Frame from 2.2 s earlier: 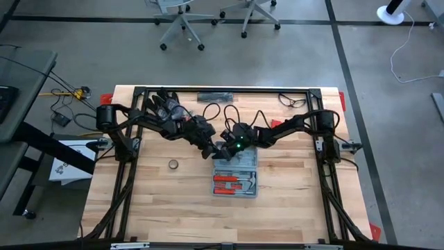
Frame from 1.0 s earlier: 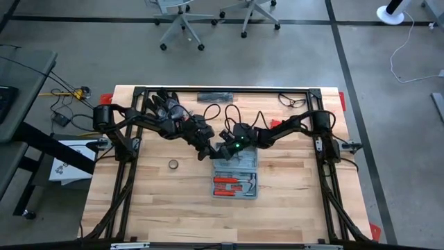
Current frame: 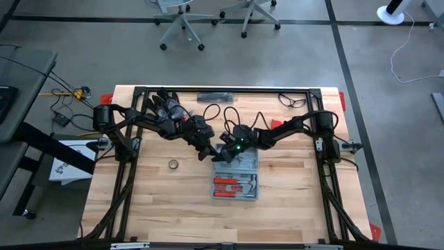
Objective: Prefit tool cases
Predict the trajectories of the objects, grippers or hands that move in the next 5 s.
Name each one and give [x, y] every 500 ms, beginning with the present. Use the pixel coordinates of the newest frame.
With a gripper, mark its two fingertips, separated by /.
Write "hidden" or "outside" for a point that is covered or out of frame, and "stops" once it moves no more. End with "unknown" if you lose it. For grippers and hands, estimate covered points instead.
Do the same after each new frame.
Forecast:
robot's left gripper: [218, 155]/[218, 155] [219, 155]/[219, 155] [219, 154]/[219, 154] [219, 154]/[219, 154] [219, 154]/[219, 154] [220, 152]/[220, 152] [232, 149]/[232, 149] [238, 150]/[238, 150] [236, 151]/[236, 151] [235, 151]/[235, 151] [237, 144]/[237, 144]
robot's right gripper: [212, 161]/[212, 161] [210, 154]/[210, 154] [211, 157]/[211, 157] [213, 160]/[213, 160] [215, 160]/[215, 160] [221, 156]/[221, 156] [237, 150]/[237, 150] [243, 152]/[243, 152] [243, 151]/[243, 151] [242, 162]/[242, 162] [244, 147]/[244, 147]

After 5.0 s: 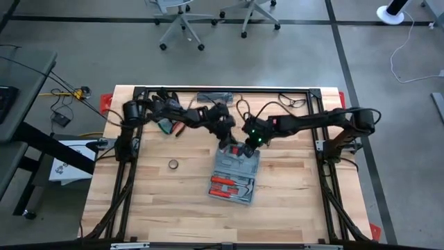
grey plastic tool case: [234, 174] [234, 173] [234, 173] [236, 173] [239, 174] [239, 174] [232, 174] [233, 166] [234, 158] [234, 154] [232, 155]
hex key set in red holder: [236, 151] [236, 151] [236, 151] [238, 151] [243, 152] [243, 152] [232, 151] [228, 145] [225, 139] [222, 135] [220, 136]
robot's left gripper: [237, 144]/[237, 144] [215, 131]/[215, 131] [209, 151]/[209, 151] [216, 167]/[216, 167] [217, 150]/[217, 150] [214, 150]/[214, 150] [213, 150]/[213, 150] [210, 135]/[210, 135] [201, 129]/[201, 129] [195, 132]/[195, 132] [187, 124]/[188, 125]
robot's right gripper: [244, 147]/[244, 147] [257, 142]/[257, 142] [271, 163]/[271, 163] [271, 165]/[271, 165] [270, 156]/[270, 156] [266, 165]/[266, 165] [253, 155]/[253, 155] [256, 126]/[256, 126] [263, 137]/[263, 137] [258, 148]/[258, 148] [257, 144]/[257, 144]

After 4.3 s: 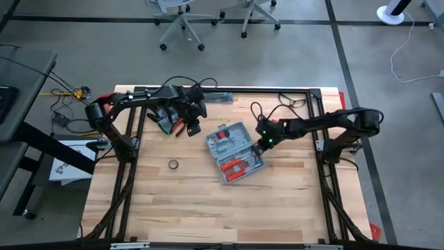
grey plastic tool case: [235, 153] [233, 155] [231, 156] [230, 156] [230, 156] [230, 156] [230, 156] [229, 157] [229, 157] [228, 157] [225, 159]
hex key set in red holder: [223, 135] [221, 136] [219, 137] [219, 138] [219, 138] [219, 138] hidden hidden hidden [216, 138] [213, 140]
red-handled pliers: [181, 125] [181, 125] [181, 125] [180, 125] [195, 129] [218, 141] [223, 149] [223, 148] [223, 149] [221, 149] [217, 151]
robot's left gripper: [199, 129]/[199, 129] [189, 129]/[189, 129] [183, 122]/[187, 126] [181, 128]/[184, 131] [196, 133]/[196, 134] [218, 149]/[219, 150] [222, 155]/[223, 156] [220, 152]/[222, 154] [219, 150]/[220, 152] [216, 152]/[217, 152] [206, 156]/[206, 156]
robot's right gripper: [257, 148]/[257, 148] [257, 145]/[257, 145] [257, 143]/[257, 143] [259, 144]/[259, 144] [257, 142]/[257, 142] [256, 139]/[256, 139] [256, 139]/[256, 139] [256, 139]/[256, 139] [251, 140]/[251, 140] [237, 149]/[237, 149] [226, 155]/[226, 155]

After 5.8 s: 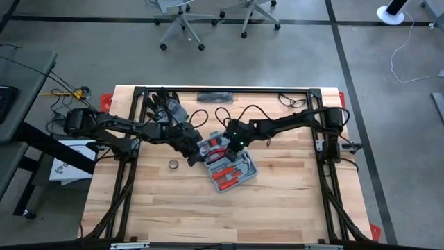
black tape roll: [173, 164] [173, 164] [173, 164] [176, 166] [182, 165] [199, 149] [202, 150] stops
robot's left gripper: [205, 160]/[205, 160] [187, 164]/[187, 164] [169, 157]/[170, 159] [171, 160]/[174, 164] [180, 160]/[181, 161] [199, 143]/[199, 143] [204, 146]/[205, 146] [201, 145]/[203, 147] [195, 140]/[197, 143] stops
robot's right gripper: [226, 153]/[226, 153] [230, 143]/[230, 143] [233, 137]/[233, 137] [233, 136]/[233, 136] [235, 137]/[235, 137] [235, 137]/[235, 137] [235, 137]/[235, 137] [235, 137]/[235, 137] [221, 146]/[221, 146] [206, 150]/[206, 150] [209, 151]/[209, 151]

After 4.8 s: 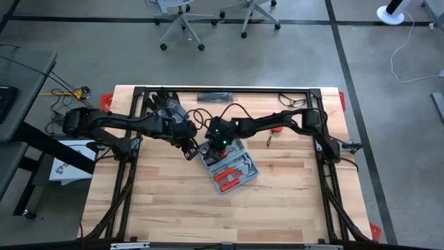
robot's left gripper: [192, 144]/[194, 147] [202, 147]/[204, 149] [205, 151]/[206, 153] [204, 146]/[205, 147] [204, 145]/[205, 146] [205, 140]/[206, 142] [223, 116]/[224, 117] [226, 100]/[227, 101] [206, 105]/[206, 106] stops
robot's right gripper: [208, 156]/[208, 156] [210, 148]/[210, 148] [213, 150]/[213, 150] [226, 140]/[226, 140] [264, 131]/[265, 131] [254, 128]/[257, 127] [248, 120]/[251, 120] [245, 114]/[247, 115] [245, 116]/[247, 117] [242, 110]/[244, 112] [244, 103]/[247, 105]

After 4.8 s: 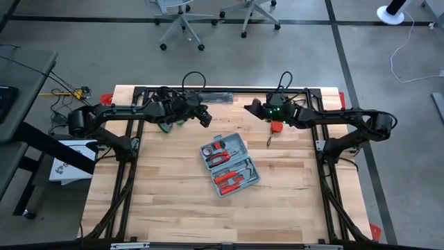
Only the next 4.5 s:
red tape measure: [277, 126] [277, 126] [277, 126] [277, 126] [277, 126] [277, 126] [277, 127] [270, 131] [258, 136] [246, 142]
robot's left gripper: [207, 106]/[208, 106] [207, 106]/[208, 106] [207, 106]/[208, 106] [207, 106]/[208, 106] [209, 111]/[210, 111] [210, 113]/[210, 113] [207, 117]/[208, 117] [204, 120]/[204, 121] [200, 129]/[200, 130] [201, 136]/[201, 136]
robot's right gripper: [245, 107]/[247, 109] [243, 104]/[251, 109] [243, 104]/[249, 110] [244, 103]/[249, 109] [254, 120]/[264, 116] [276, 129]/[282, 119] [274, 132]/[278, 121] [269, 132]/[273, 124] [260, 133]/[265, 126] [244, 148]/[245, 139]

